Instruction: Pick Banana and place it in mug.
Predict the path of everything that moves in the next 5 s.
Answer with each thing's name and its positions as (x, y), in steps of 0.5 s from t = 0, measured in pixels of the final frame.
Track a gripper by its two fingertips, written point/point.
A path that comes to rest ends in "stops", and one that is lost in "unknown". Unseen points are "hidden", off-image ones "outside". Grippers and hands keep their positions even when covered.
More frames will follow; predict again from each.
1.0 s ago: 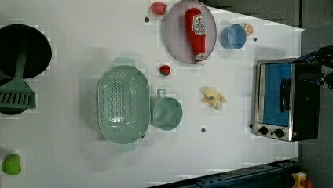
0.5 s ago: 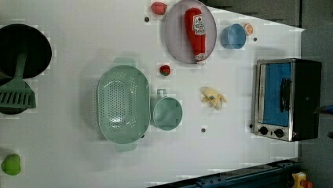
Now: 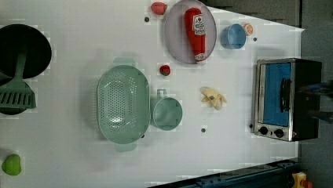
peeled toy banana: (213, 98) (213, 98) (213, 98) (213, 98) (213, 96) (222, 92) (240, 90) (267, 97) (258, 98) (216, 111) (181, 108)
black robot gripper: (298, 91)/(305, 113) (244, 105)/(257, 121) (228, 95)/(243, 104) (213, 100)/(228, 107) (206, 103)/(220, 107) (217, 101)/(229, 104) (234, 99)/(247, 102) (260, 109)/(272, 113) (249, 111)/(261, 115) (208, 125)/(220, 129) (175, 122)/(187, 126)

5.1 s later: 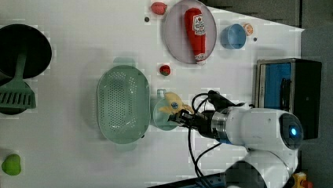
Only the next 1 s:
peeled toy banana: (175, 105) (171, 110) (168, 114)
black robot gripper: (169, 118)/(182, 124) (182, 111)/(198, 121) (196, 104)/(214, 118)

